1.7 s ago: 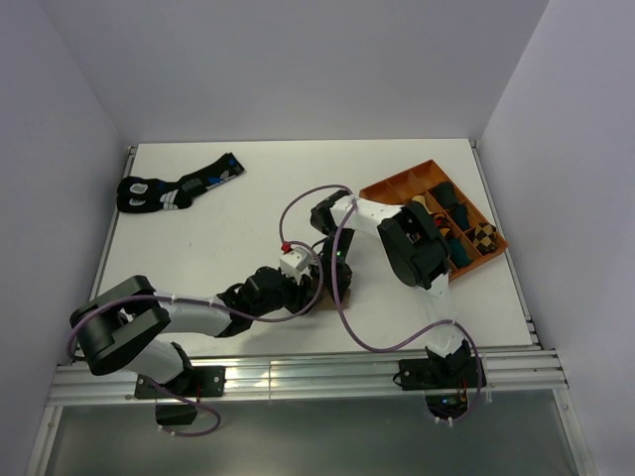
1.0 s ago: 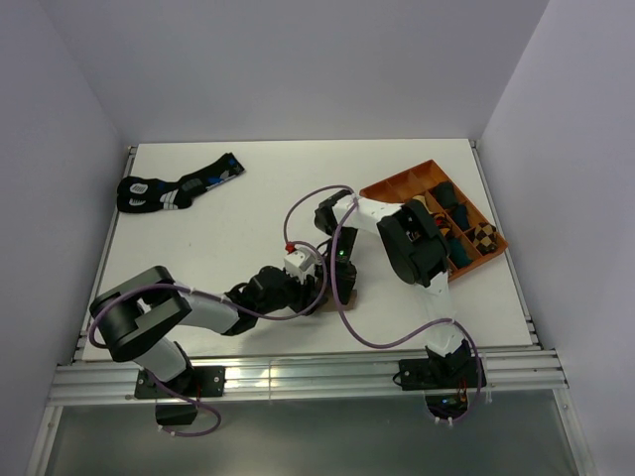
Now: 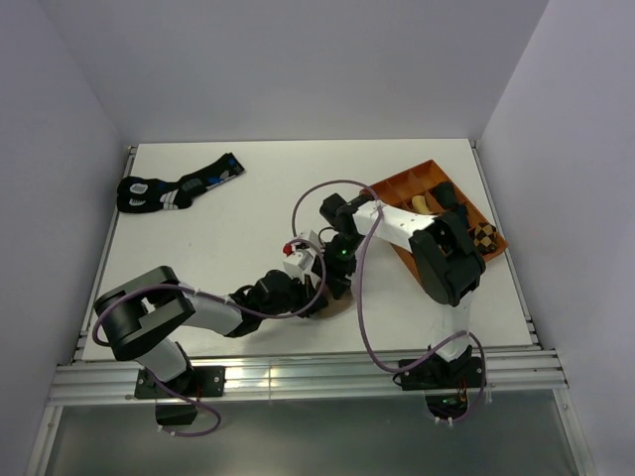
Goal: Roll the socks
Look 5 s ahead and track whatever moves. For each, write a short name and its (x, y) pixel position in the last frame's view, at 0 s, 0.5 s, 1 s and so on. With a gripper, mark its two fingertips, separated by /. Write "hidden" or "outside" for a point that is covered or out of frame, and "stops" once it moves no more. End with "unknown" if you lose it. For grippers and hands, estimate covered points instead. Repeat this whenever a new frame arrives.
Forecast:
brown sock: (334, 302) (344, 306) (344, 306) (345, 307) (345, 308) (345, 308) (337, 306) (320, 300) (320, 301) (323, 303) (327, 303)
robot's left gripper: (327, 303)/(327, 303) (334, 309)/(334, 309) (334, 307)/(334, 307) (338, 305)/(338, 305) (338, 305)/(338, 305) (339, 305)/(339, 305) (328, 304)/(328, 304) (307, 299)/(307, 299) (301, 301)/(306, 299) (295, 295)/(305, 294) (310, 298)/(320, 302)
robot's right gripper: (335, 297)/(338, 282) (342, 278)/(349, 261) (363, 277)/(369, 260) (365, 307)/(364, 284) (359, 322)/(355, 300) (353, 317)/(352, 304) (343, 309)/(343, 303) (325, 299)/(324, 294) (325, 303)/(324, 300) (328, 305)/(328, 303) (330, 306)/(330, 303)

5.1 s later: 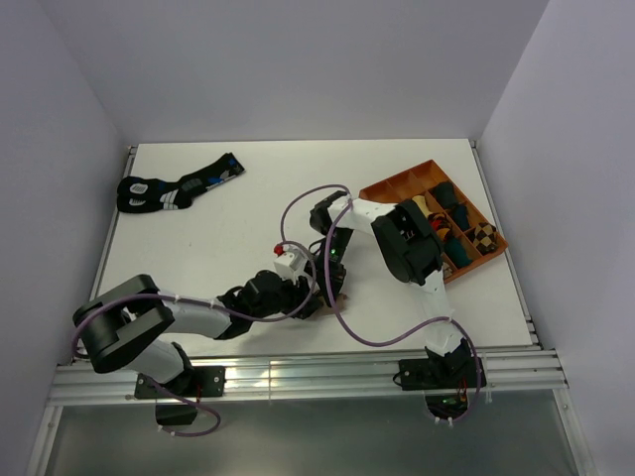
brown sock: (327, 303) (331, 302) (332, 300) (333, 300) (333, 300) (332, 301) (331, 301) hidden hidden hidden (334, 279)
robot's left gripper: (313, 299)/(322, 302) (325, 298)/(325, 298) (324, 297)/(324, 297) (327, 295)/(327, 295) (330, 295)/(330, 295) (334, 296)/(334, 296) (337, 298)/(337, 298) (335, 298)/(335, 298) (332, 298)/(333, 297) (310, 262)/(314, 259) (296, 244)/(299, 242)
robot's right gripper: (330, 305)/(330, 303) (330, 304)/(332, 298) (329, 283)/(333, 274) (344, 279)/(349, 266) (357, 294)/(359, 273) (350, 311)/(346, 288) (347, 315)/(342, 293) (344, 315)/(339, 296) (340, 308)/(337, 297) (339, 303)/(337, 292) (336, 260)/(338, 250)

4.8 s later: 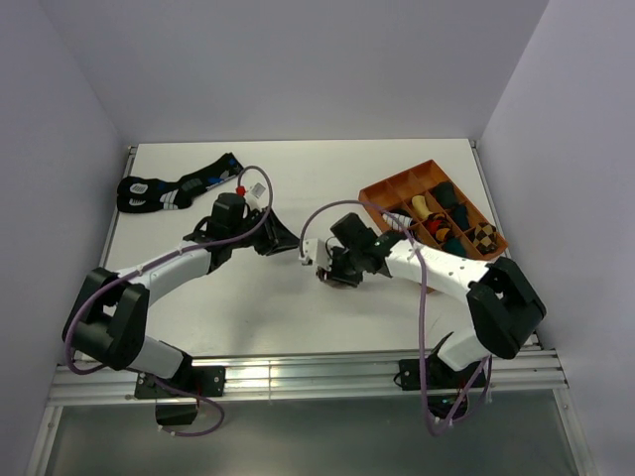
brown sock: (334, 279) hidden hidden hidden hidden hidden hidden (432, 179) stops
robot's right gripper: (338, 282)/(339, 272) (354, 193)/(359, 185) (412, 145)/(420, 139) (436, 149)/(443, 143) (430, 173)/(437, 168) (424, 179)/(431, 174) (425, 180)/(433, 177) (425, 183)/(432, 180) (423, 185)/(430, 182) (424, 185)/(432, 182) (422, 184)/(439, 178)

